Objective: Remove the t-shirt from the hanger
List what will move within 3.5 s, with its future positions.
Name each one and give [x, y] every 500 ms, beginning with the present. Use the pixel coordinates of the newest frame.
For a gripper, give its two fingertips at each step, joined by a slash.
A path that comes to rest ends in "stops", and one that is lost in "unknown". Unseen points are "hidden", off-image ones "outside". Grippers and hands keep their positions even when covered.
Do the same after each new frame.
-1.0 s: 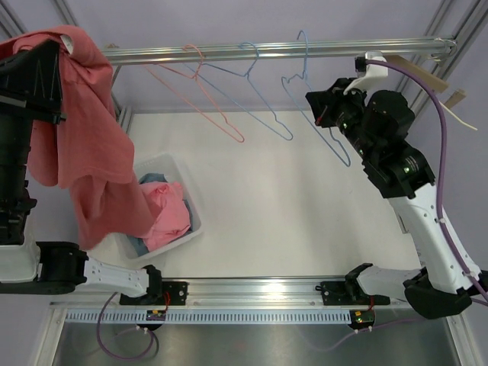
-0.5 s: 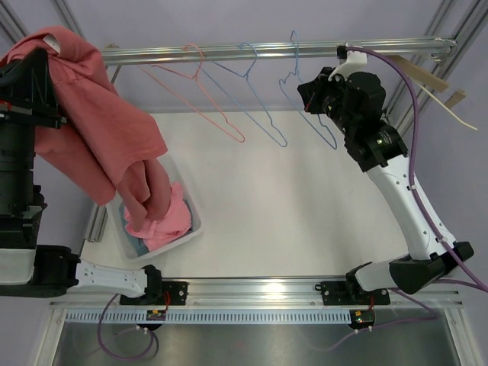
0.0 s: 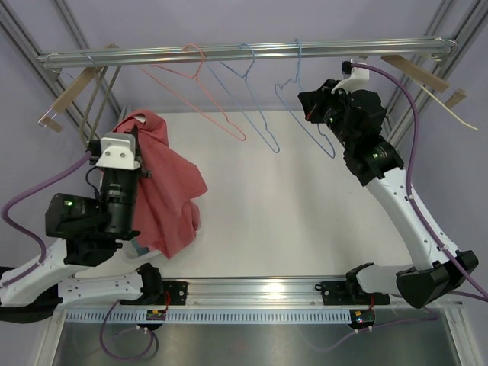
red t-shirt: [162, 185] [150, 203] [154, 215] [157, 219] [157, 216] [157, 214] stops
blue wire hanger: [304, 106] [305, 106] [292, 89] [299, 97] [299, 99] [298, 100] [304, 99] [298, 100]
robot's left gripper: [134, 125]/[134, 125] [92, 143]/[92, 143] [115, 160]/[115, 160] [153, 192]/[153, 192] [159, 190]/[170, 182] [153, 166]/[174, 154] [159, 167]/[179, 175] [166, 193]/[184, 217]
robot's right gripper: [301, 96]/[301, 96] [306, 105]/[307, 105] [304, 119]/[321, 118] [297, 152]/[308, 148] [285, 170]/[295, 165] [292, 170]/[301, 163] [335, 196]/[348, 175] [400, 213]/[412, 197]

